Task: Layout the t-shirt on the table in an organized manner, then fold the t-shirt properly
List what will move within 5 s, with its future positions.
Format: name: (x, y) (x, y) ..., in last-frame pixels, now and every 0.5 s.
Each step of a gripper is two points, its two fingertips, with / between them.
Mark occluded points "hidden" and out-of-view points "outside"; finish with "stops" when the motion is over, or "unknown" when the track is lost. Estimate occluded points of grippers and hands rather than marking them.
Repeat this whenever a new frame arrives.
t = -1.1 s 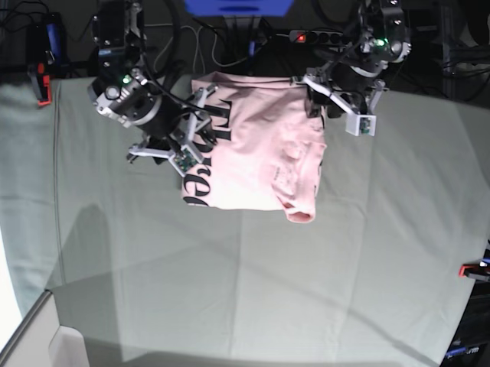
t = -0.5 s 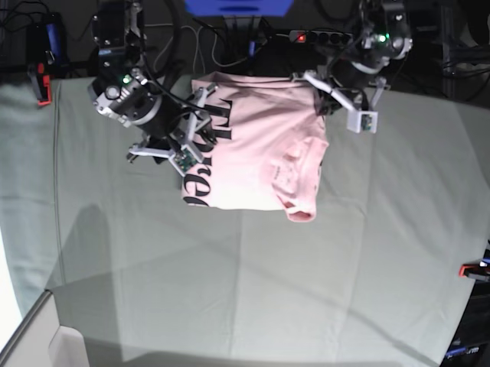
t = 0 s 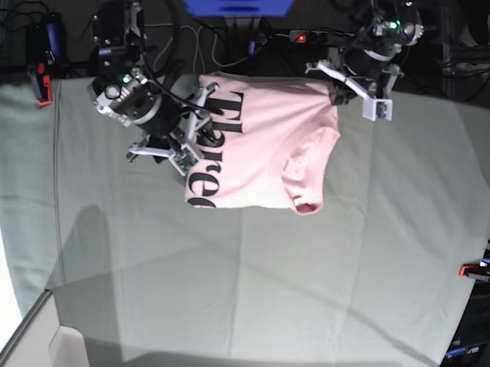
pink printed t-shirt: (261, 142) (262, 141) (262, 141) (262, 141) (262, 141) (261, 141) (261, 142) (260, 142) (261, 142) (256, 145) (233, 161)
robot's left gripper: (334, 98)/(334, 98) (332, 93)/(332, 93) (332, 95)/(331, 95) (332, 95)/(331, 95) (332, 95)/(332, 95) (332, 101)/(332, 101) (354, 111)/(323, 111) (333, 148)/(304, 152) (331, 149)/(306, 156) (317, 151)/(314, 152) (271, 204)/(268, 202)
robot's right gripper: (211, 139)/(194, 152) (210, 133)/(196, 144) (186, 123)/(185, 124) (205, 135)/(204, 136) (211, 110)/(210, 111) (193, 119)/(191, 120) (193, 121)/(191, 122) (189, 119)/(188, 120) (179, 124)/(177, 125) (112, 163)/(111, 164) (67, 151)/(66, 151)

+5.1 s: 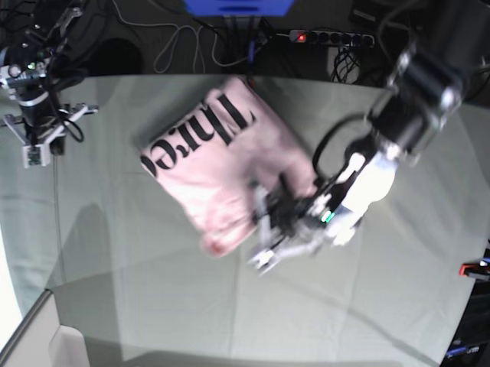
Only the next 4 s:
pink printed t-shirt: (228, 164) (204, 175) (201, 181) (199, 186) (199, 190) (199, 194) stops
robot's left gripper: (252, 226)/(250, 224) (191, 216)/(191, 213) (187, 234)/(186, 230) (181, 250)/(181, 246) (181, 270)/(177, 244) (272, 269)/(271, 269) (421, 111)/(421, 111) (368, 17)/(367, 17) (343, 25)/(343, 25)
robot's right gripper: (58, 148)/(57, 148) (23, 128)/(22, 128) (17, 122)/(16, 122) (25, 110)/(24, 110) (24, 109)/(23, 109) (4, 75)/(3, 75) (65, 34)/(64, 33) (140, 28)/(139, 28) (113, 0)/(112, 0)

